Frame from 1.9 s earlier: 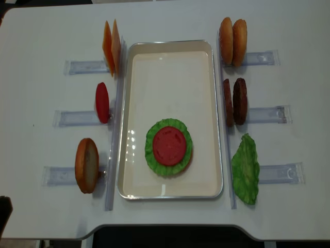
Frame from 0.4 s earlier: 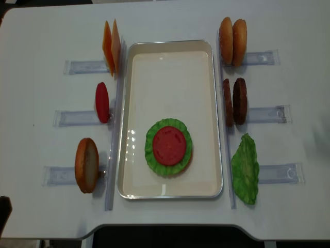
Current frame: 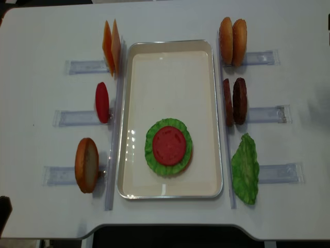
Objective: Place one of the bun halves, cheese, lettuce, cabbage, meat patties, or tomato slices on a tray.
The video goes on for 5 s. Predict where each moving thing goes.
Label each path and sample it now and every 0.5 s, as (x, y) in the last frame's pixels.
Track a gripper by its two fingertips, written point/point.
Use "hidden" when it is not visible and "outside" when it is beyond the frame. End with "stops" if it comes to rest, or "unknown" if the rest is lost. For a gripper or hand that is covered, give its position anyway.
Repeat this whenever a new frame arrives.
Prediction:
black robot gripper: outside outside (294, 13)/(325, 14) (256, 36)/(285, 35) (229, 58)/(256, 55) (218, 78)/(245, 75) (213, 88)/(240, 85) (211, 94)/(237, 91) (211, 97)/(237, 94) (212, 98)/(237, 95) (213, 100)/(238, 97)

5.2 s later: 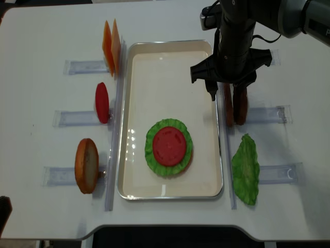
brown meat patty: (228, 102) (228, 102) (228, 102) (229, 102) (231, 102) (232, 101) (232, 101) (222, 88) (200, 106) (171, 130) (151, 130)
black robot gripper: (213, 101)/(238, 97) (213, 101)/(238, 97) (213, 104)/(237, 100) (216, 104)/(236, 101) (224, 101)/(236, 99) (228, 98)/(235, 97) (227, 97)/(235, 96) (221, 82)/(227, 82) (200, 99)/(205, 99) (174, 122)/(175, 123) (158, 123)/(156, 122)

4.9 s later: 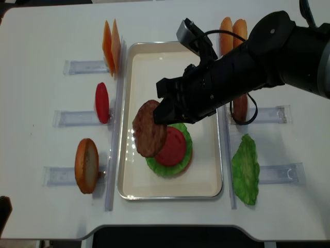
brown meat patty: (150, 129) (155, 134) (161, 138) (164, 139) (165, 140) (166, 141) (167, 143) stops
black robot gripper: (156, 121)/(154, 121) (162, 127)/(160, 126) (169, 132)/(167, 131) (170, 133)/(168, 132) (171, 134)/(169, 132) (174, 132)/(172, 130) (178, 130)/(175, 127) (182, 128)/(179, 124) (196, 102)/(206, 98) (233, 83)/(256, 79) (289, 64)/(315, 62)

